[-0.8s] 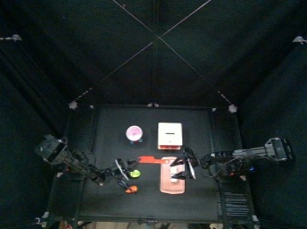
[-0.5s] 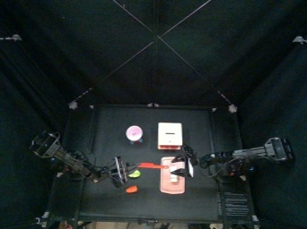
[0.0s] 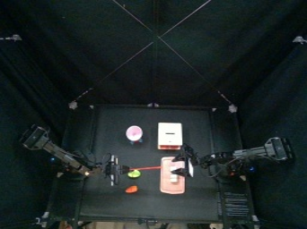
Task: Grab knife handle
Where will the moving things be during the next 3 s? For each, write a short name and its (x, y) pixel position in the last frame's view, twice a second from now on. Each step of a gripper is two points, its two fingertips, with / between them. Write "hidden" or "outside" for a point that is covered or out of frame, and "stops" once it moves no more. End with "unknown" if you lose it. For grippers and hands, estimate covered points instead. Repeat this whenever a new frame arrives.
red toy knife: (144, 168) (148, 171) stops
robot's left gripper: (132, 168)/(132, 168) (134, 169)/(134, 170) (138, 172)/(138, 173) (139, 171)/(139, 172) (139, 171)/(139, 172) (139, 171)/(139, 171) (140, 163)/(140, 174)
robot's right gripper: (173, 172)/(173, 162) (171, 172)/(170, 161) (163, 177)/(162, 165) (159, 179)/(158, 167) (158, 178)/(158, 168) (158, 173)/(158, 171) (158, 173)/(158, 171)

